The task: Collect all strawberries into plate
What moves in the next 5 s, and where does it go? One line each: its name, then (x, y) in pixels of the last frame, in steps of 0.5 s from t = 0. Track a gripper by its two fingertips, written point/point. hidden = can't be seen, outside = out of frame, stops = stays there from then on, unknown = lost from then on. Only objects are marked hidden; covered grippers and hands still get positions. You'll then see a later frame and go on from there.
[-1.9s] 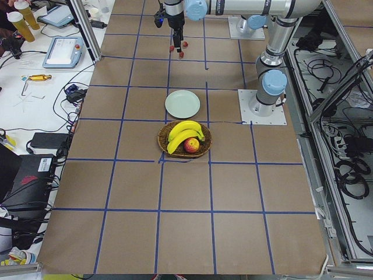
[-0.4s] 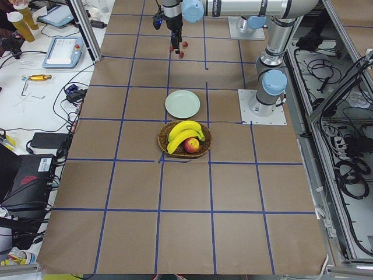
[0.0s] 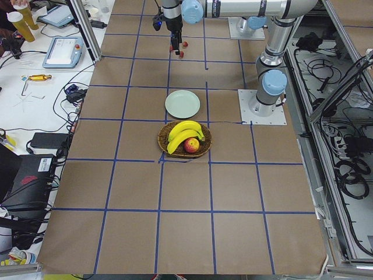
red strawberry: (172, 48) (172, 48) (172, 48) (172, 48) (172, 48) (172, 48) (172, 48) (172, 48) (172, 48) (170, 46) (166, 42)
robot's right gripper: (182, 5)/outside (180, 9)/(179, 1) (176, 18)/(175, 10) (173, 33)/(172, 25) (174, 44)/(173, 37) (175, 48)/(174, 41) (175, 50)/(174, 44) (175, 51)/(174, 46) (175, 51)/(174, 48) (174, 50)/(173, 47) (169, 45)/(168, 43)

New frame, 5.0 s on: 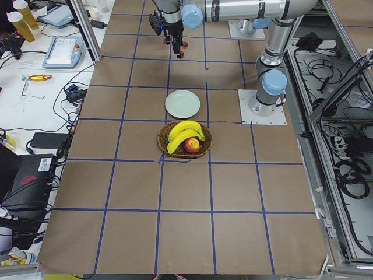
red strawberry: (166, 41) (169, 48) (172, 54) (175, 59) (176, 63) (175, 66) stops
robot's right gripper: (169, 45)/(168, 43) (171, 51)/(171, 49) (177, 60)/(176, 57) (180, 64)/(179, 61) (181, 65)/(180, 61) (179, 58)/(176, 51) (180, 42)/(177, 34) (180, 33)/(179, 25) (181, 34)/(182, 26) (183, 43)/(186, 36) (184, 46)/(187, 39)

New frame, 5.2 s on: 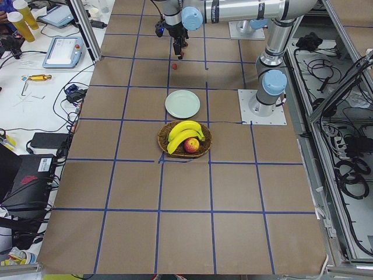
red strawberry: (185, 44) (185, 44) hidden hidden hidden hidden (186, 60) (186, 62) (186, 64) stops
robot's right gripper: (186, 47)/(188, 40) (187, 48)/(189, 41) (187, 47)/(188, 44) (180, 40)/(180, 38) (179, 42)/(179, 39) (186, 55)/(186, 53) (190, 62)/(190, 60) (190, 66)/(190, 63) (188, 65)/(187, 59) (183, 53)/(180, 45) (183, 51)/(178, 43)

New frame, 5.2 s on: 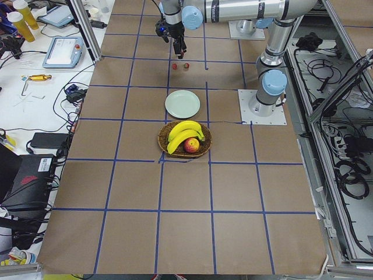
red strawberry: (181, 55) (181, 55) (181, 55) hidden hidden hidden hidden (183, 64) (185, 70) (186, 72) (186, 75)
robot's left gripper: (181, 59)/(183, 48) (181, 59)/(183, 49) (182, 59)/(184, 49) (181, 59)/(183, 48) (181, 59)/(182, 48) (179, 59)/(181, 48) (177, 67)/(178, 55) (176, 69)/(178, 57) stops
robot's right gripper: (185, 53)/(180, 45) (186, 56)/(181, 49) (186, 56)/(183, 52) (184, 55)/(183, 52) (179, 50)/(178, 47) (178, 51)/(176, 48) (183, 58)/(182, 55) (188, 66)/(186, 64) (190, 72)/(188, 69) (190, 74)/(189, 71) (191, 73)/(187, 67)

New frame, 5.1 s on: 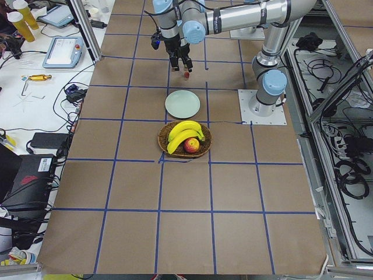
robot's left gripper: (178, 71)/(179, 59) (176, 71)/(178, 59) (174, 70)/(177, 58) (174, 68)/(178, 57) (176, 69)/(180, 58) (180, 72)/(185, 61) (182, 76)/(188, 65) (184, 81)/(190, 70) (187, 81)/(192, 72) stops
robot's right gripper: (191, 72)/(186, 65) (187, 55)/(183, 47) (182, 25)/(178, 17) (179, 10)/(176, 2) (178, 10)/(176, 2) (178, 10)/(176, 2) (179, 11)/(177, 3) stops

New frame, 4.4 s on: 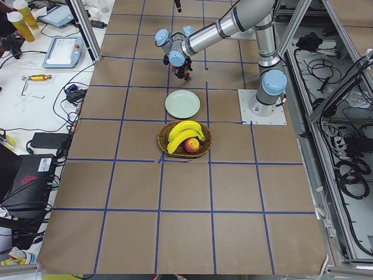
red strawberry: (186, 75) (186, 75) (185, 73) (184, 70) (183, 84) (183, 100) (183, 109) (183, 111) stops
robot's left gripper: (187, 80)/(192, 71) (188, 79)/(191, 72) (188, 78)/(190, 74) (185, 74)/(187, 71) (179, 86)/(182, 82) (184, 105)/(187, 101) (182, 109)/(189, 100) (175, 99)/(181, 87) (172, 81)/(175, 70) (171, 70)/(171, 58) (174, 69)/(174, 58)

